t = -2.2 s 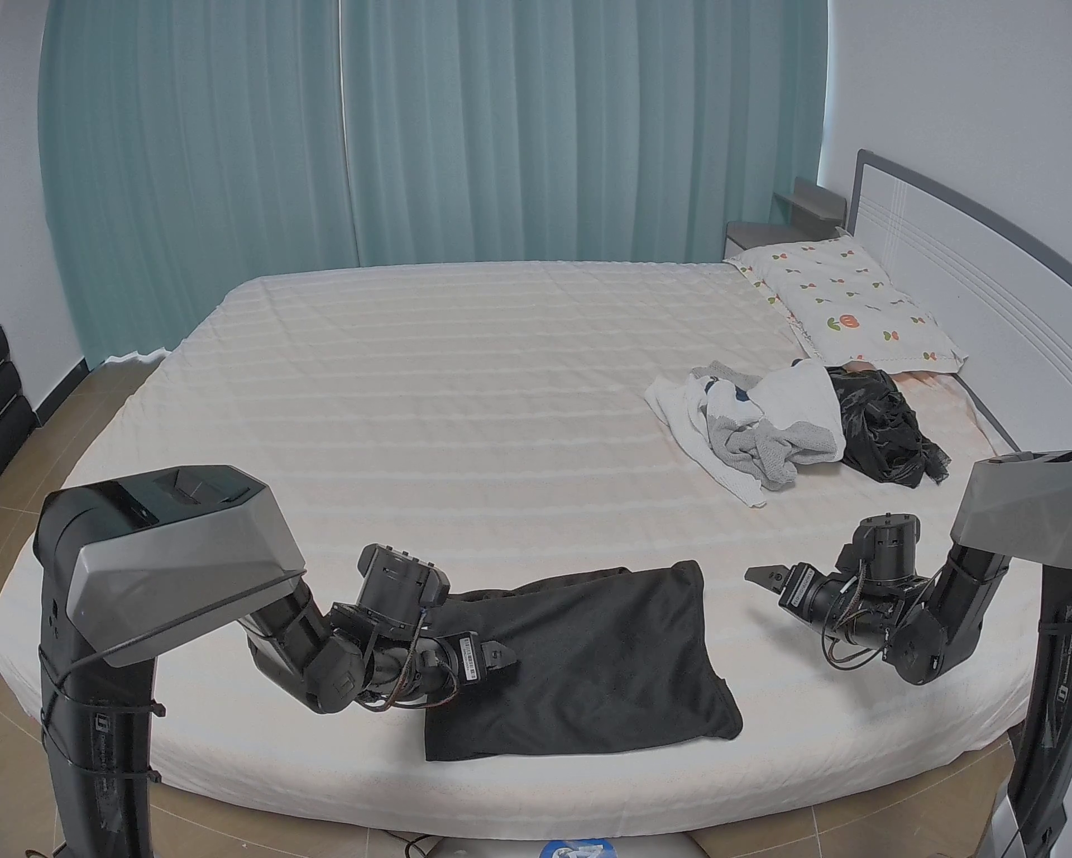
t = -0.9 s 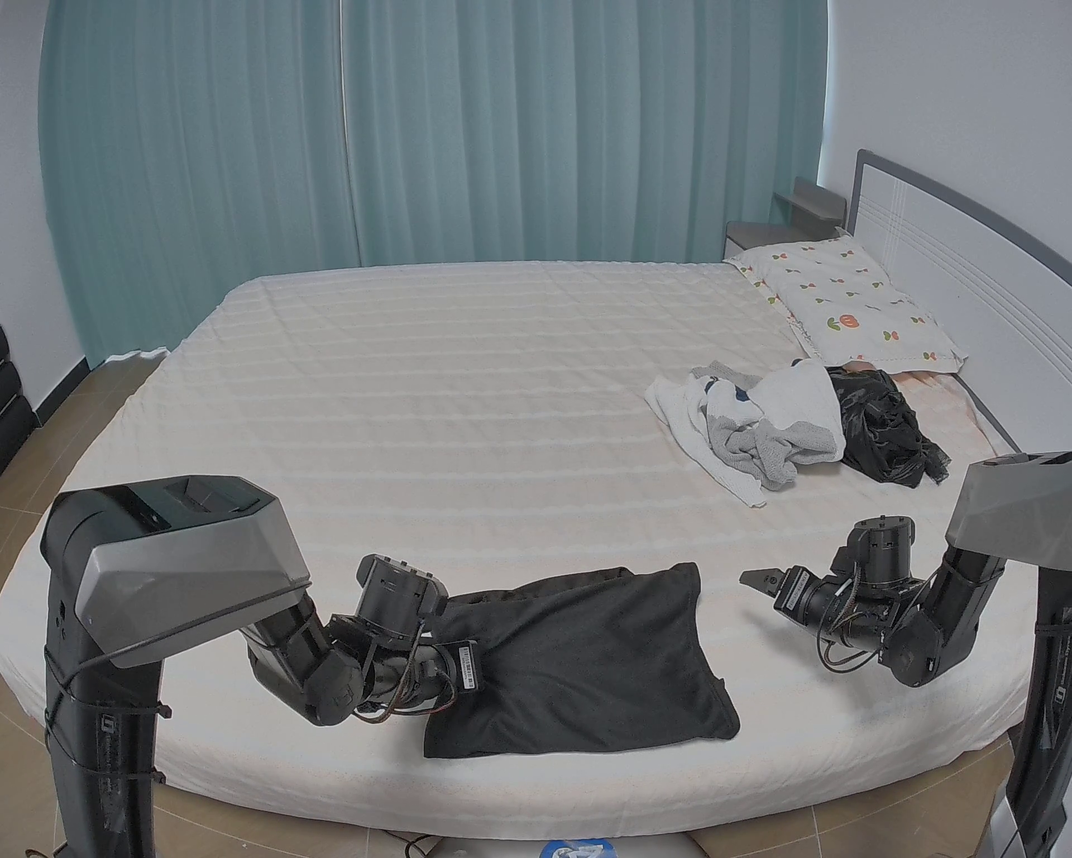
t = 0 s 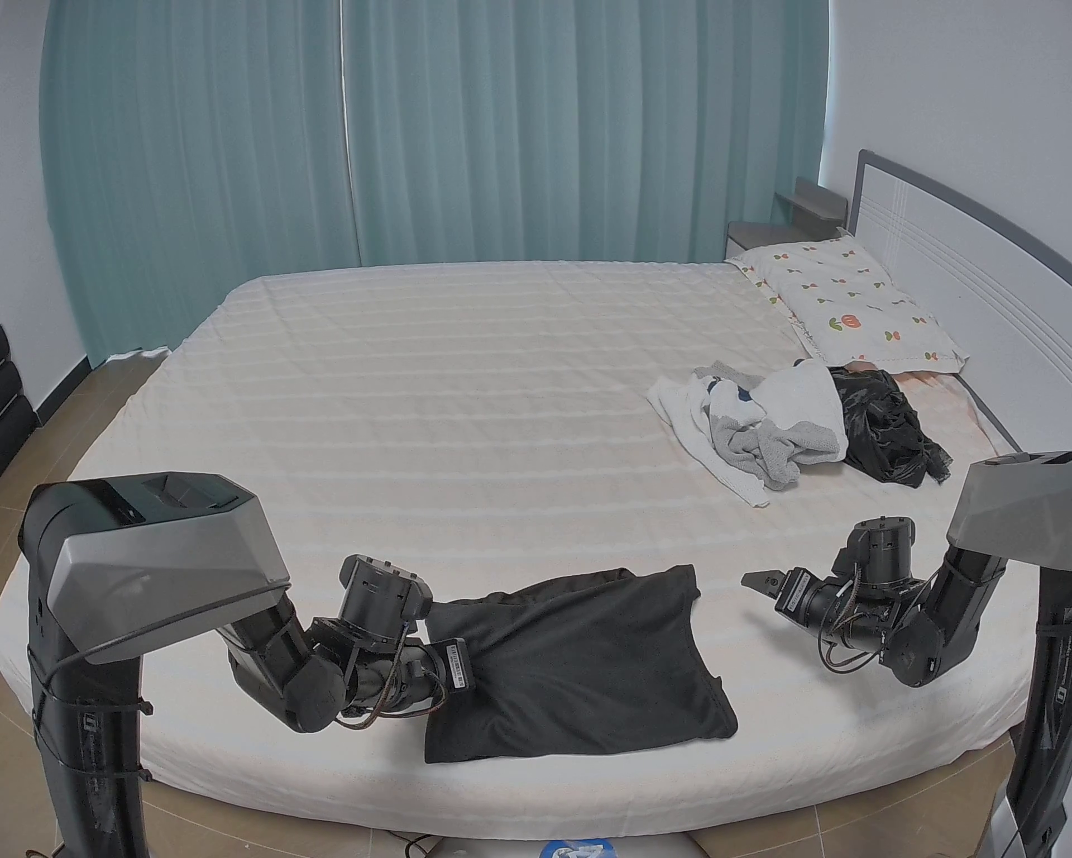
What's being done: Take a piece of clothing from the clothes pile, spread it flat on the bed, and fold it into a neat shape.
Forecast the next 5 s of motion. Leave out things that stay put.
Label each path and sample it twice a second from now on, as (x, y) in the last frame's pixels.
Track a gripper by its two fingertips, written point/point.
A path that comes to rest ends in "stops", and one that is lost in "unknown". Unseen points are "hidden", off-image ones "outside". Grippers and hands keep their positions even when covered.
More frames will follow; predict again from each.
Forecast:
black garment: (569, 667) (563, 679) (551, 684) (540, 689) (539, 698) (539, 700) (538, 688) (536, 672) (539, 675) (547, 679) (551, 680)
robot's left gripper: (457, 667)/(463, 666) (446, 668)/(452, 667) (420, 667)/(426, 665) (413, 673)/(419, 671) (398, 686)/(438, 672) (365, 696)/(436, 672) (358, 681)/(424, 653) (354, 663)/(414, 626) stops
robot's right gripper: (746, 575)/(793, 608) (740, 575)/(788, 607) (732, 575)/(781, 607) (724, 576)/(774, 608) (717, 580)/(767, 612) (710, 587)/(760, 620) (664, 656)/(722, 673) (632, 721)/(694, 721) (658, 738)/(661, 738) (689, 758)/(692, 757) (655, 727)/(717, 719)

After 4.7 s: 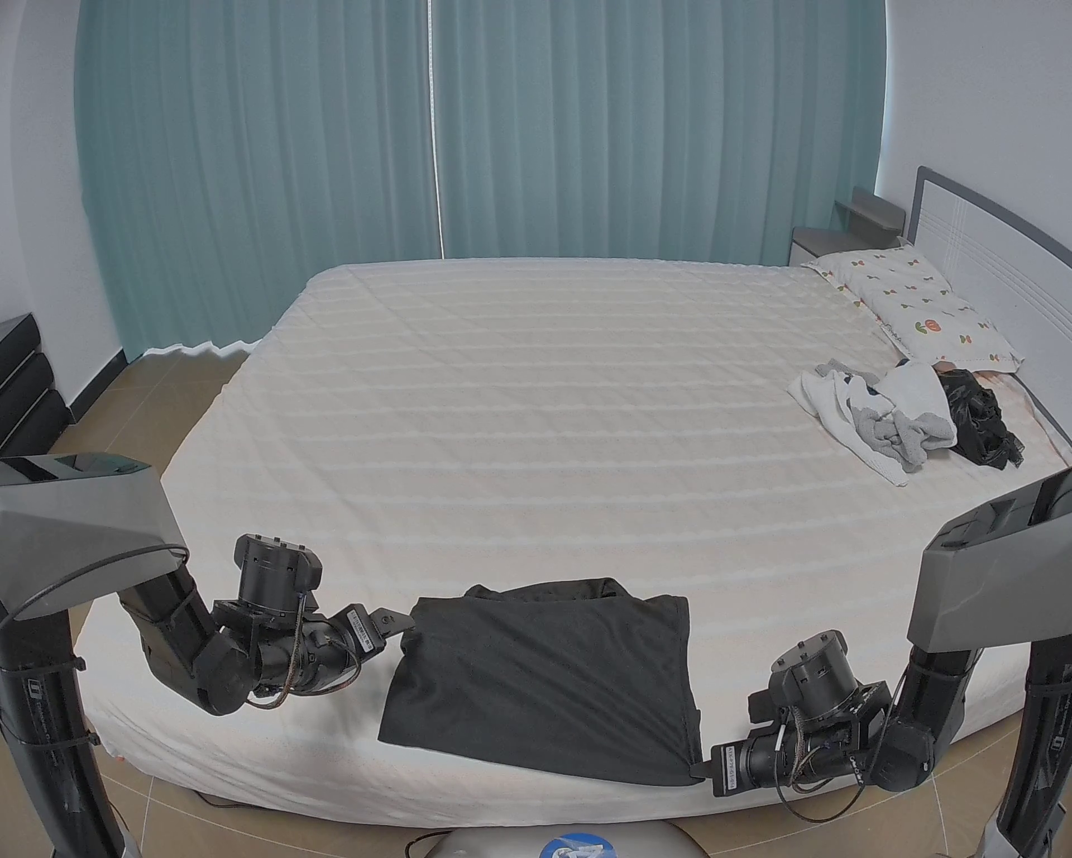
robot's left gripper: (352, 660)/(412, 623) (353, 661)/(413, 624) (356, 665)/(415, 628) (357, 667)/(417, 630) (358, 665)/(418, 629) (358, 665)/(418, 628) (367, 634)/(426, 595) (412, 614)/(475, 582) (443, 595)/(452, 591) (432, 596)/(438, 593) (422, 593)/(428, 589)
robot's right gripper: (694, 765)/(699, 764) (655, 668)/(719, 671) (632, 585)/(691, 605) (659, 586)/(662, 588) (683, 573)/(686, 575) (675, 561)/(707, 582) (664, 568)/(716, 601) (662, 585)/(716, 616) (656, 595)/(709, 626) (652, 587)/(665, 595) (649, 556)/(653, 558)

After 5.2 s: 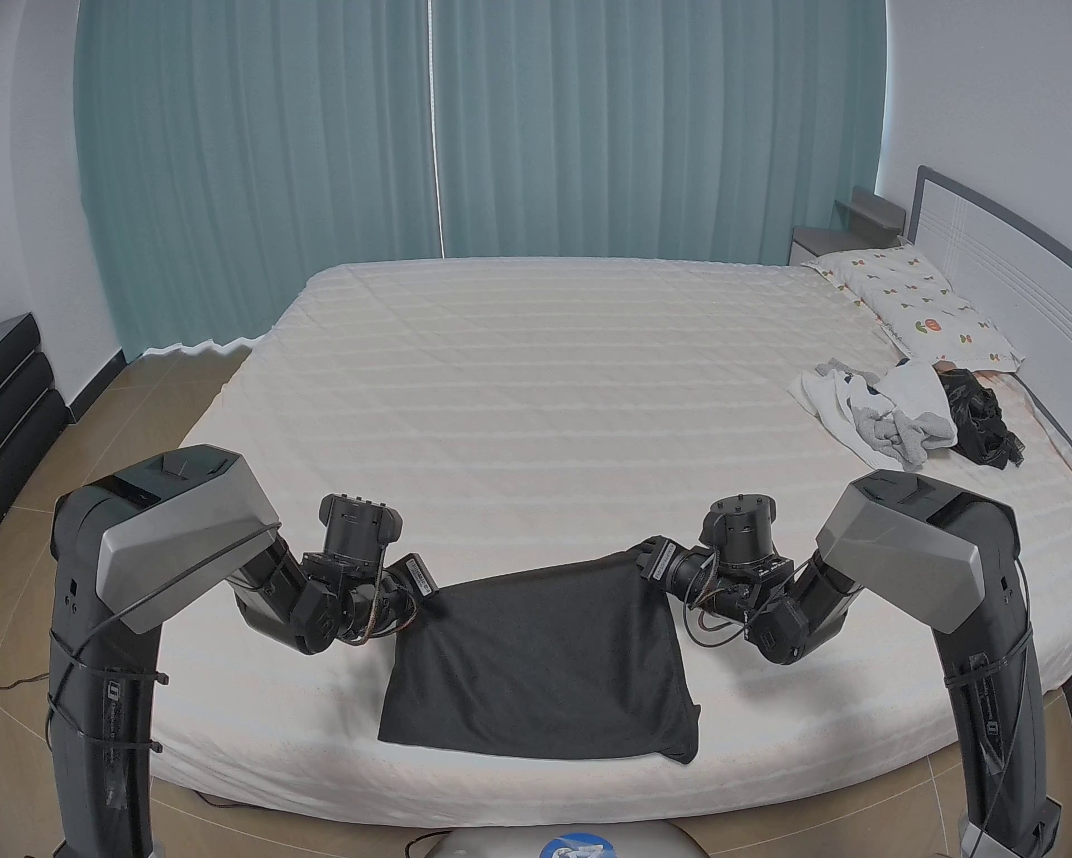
robot's left gripper: (415, 590)/(420, 587) (394, 605)/(447, 573) (365, 598)/(424, 558) (288, 565)/(343, 513) (183, 520)/(240, 465) (38, 546)/(84, 527) outside outside/(44, 704) (12, 693)/(89, 727) (48, 713)/(126, 755) (47, 713)/(124, 753)
robot's right gripper: (644, 553)/(648, 555) (619, 541)/(670, 570) (657, 544)/(707, 578) (724, 507)/(774, 551) (862, 497)/(911, 534) (1036, 577)/outside outside (1054, 682)/outside (1009, 722)/outside (1005, 725)/(1063, 684) (1005, 725)/(1063, 684)

